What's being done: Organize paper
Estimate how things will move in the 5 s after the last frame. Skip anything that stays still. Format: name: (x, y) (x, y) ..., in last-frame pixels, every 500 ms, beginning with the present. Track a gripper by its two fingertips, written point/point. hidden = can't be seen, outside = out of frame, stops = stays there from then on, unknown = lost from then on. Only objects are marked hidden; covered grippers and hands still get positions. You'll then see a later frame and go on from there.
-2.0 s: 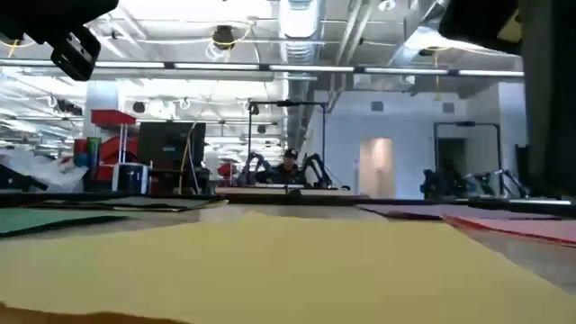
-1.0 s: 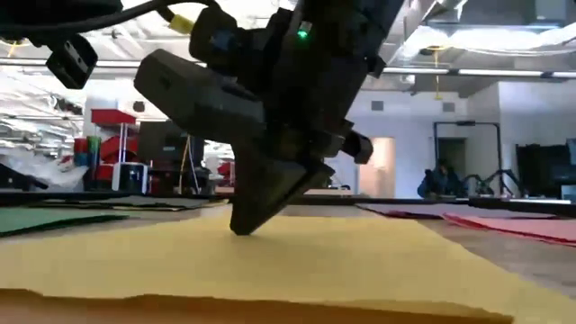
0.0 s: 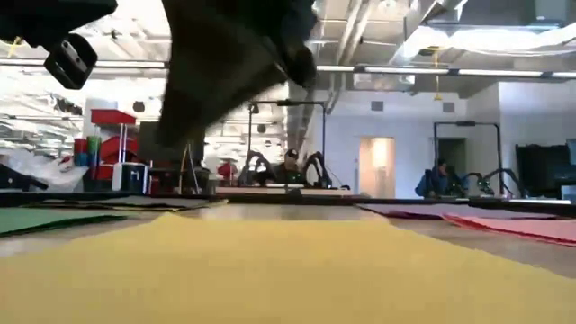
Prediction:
dark gray paper sheet: (142, 202) (142, 202) (142, 202) (142, 202) (142, 202) (142, 202) (142, 201) (142, 201) (137, 193) (229, 192) (288, 189)
robot's left gripper: (110, 5)/(110, 5) outside outside outside outside outside outside outside outside outside outside
robot's right gripper: (168, 147)/(169, 147) (176, 133)/(180, 132) (156, 190)/(165, 184) (160, 193)/(169, 186) (156, 196)/(165, 190) (163, 199)/(171, 195) (159, 198)/(167, 193) (159, 210)/(166, 205) (149, 167)/(149, 167) (224, 173)/(224, 173) (275, 169)/(275, 169)

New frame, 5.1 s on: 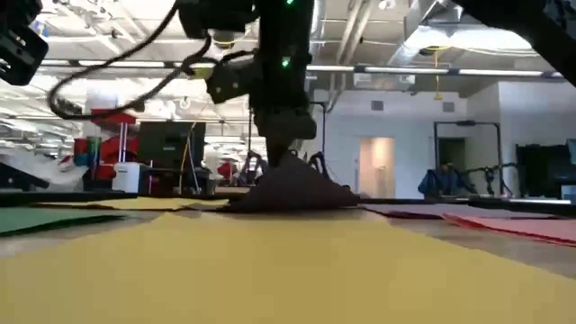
dark gray paper sheet: (290, 188) (271, 192) (261, 211) (272, 210) (285, 210) stops
robot's left gripper: outside outside (52, 8)/(52, 8) (71, 17)/(71, 17) (71, 17)/(71, 17) (71, 18)/(71, 18) (81, 23)/(81, 23) (84, 32)/(81, 29) (98, 63)/(95, 57) (94, 65)/(91, 59) (94, 66)/(90, 60)
robot's right gripper: (272, 166)/(272, 166) (259, 163)/(259, 163) (309, 229)/(309, 229) (336, 217)/(336, 217) (344, 217)/(344, 217) (348, 217)/(347, 214) (351, 219)/(351, 215) (311, 182)/(315, 180) (300, 160)/(301, 160) (305, 181)/(305, 181) (286, 217)/(286, 217)

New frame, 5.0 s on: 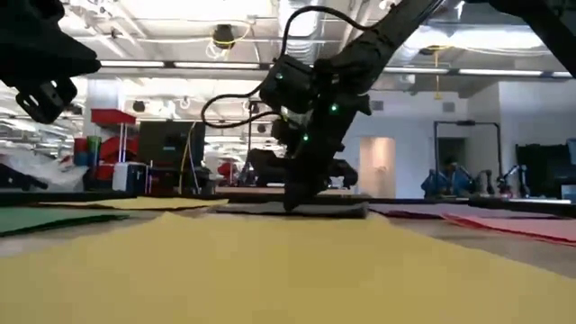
robot's left gripper: (94, 66)/(90, 60) (94, 66)/(90, 60) (90, 66)/(87, 59) (90, 66)/(87, 59) (90, 66)/(87, 59) (87, 65)/(83, 59) (87, 65)/(83, 59) (80, 68)/(75, 61) (77, 67)/(72, 61) outside outside
robot's right gripper: (286, 217)/(286, 217) (277, 217)/(277, 217) (276, 217)/(276, 217) (275, 215)/(275, 215) (264, 205)/(264, 205) (269, 203)/(269, 203) (276, 206)/(276, 206) (277, 202)/(277, 202) (247, 155)/(247, 155) (179, 156)/(185, 153) (167, 198)/(175, 190)

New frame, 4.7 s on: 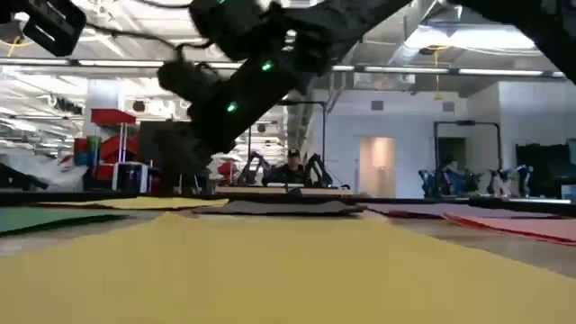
robot's right gripper: (164, 169)/(171, 164) (162, 205)/(170, 197) (158, 206)/(167, 198) (163, 204)/(165, 203) (153, 188)/(153, 188) (149, 153)/(150, 153) (148, 185)/(159, 179) (154, 198)/(166, 192) (155, 212)/(163, 207) (156, 201)/(157, 201) (154, 188)/(154, 188)

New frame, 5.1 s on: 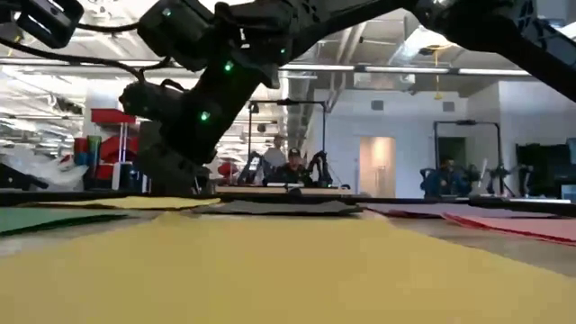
robot's left gripper: outside outside outside outside outside outside outside outside outside outside (5, 7)/outside
robot's right gripper: (154, 189)/(154, 189) (164, 195)/(170, 183) (173, 207)/(178, 195) (165, 208)/(170, 197) (161, 204)/(168, 195) (156, 207)/(164, 198) (160, 208)/(164, 204) (144, 187)/(144, 187) (143, 172)/(143, 171) stops

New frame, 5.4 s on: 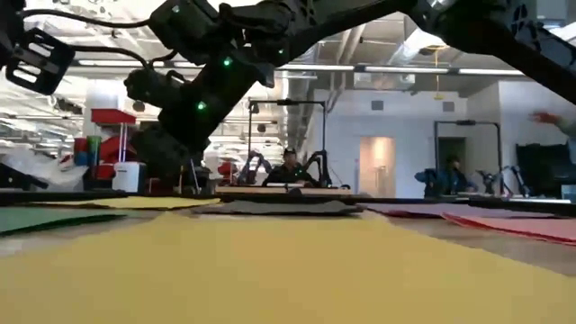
yellow paper sheet: (135, 202) (135, 202) (135, 202) (135, 202) (135, 202) (135, 202) (135, 202) (135, 202) (136, 201) (136, 198) (133, 187)
robot's left gripper: (4, 57)/outside (5, 78)/outside (5, 78)/outside (5, 80)/outside (5, 83)/outside (14, 82)/(2, 80) (36, 86)/(26, 83) (35, 95)/(25, 92) (35, 96)/(26, 92) (35, 95)/(26, 92) (25, 96)/(15, 93)
robot's right gripper: (145, 172)/(146, 172) (153, 178)/(154, 177) (155, 189)/(159, 186) (161, 192)/(164, 189) (163, 195)/(166, 193) (161, 199)/(170, 193) (155, 206)/(163, 200) (145, 198)/(155, 191) (157, 209)/(166, 202) (164, 196)/(164, 196) (162, 172)/(162, 172)

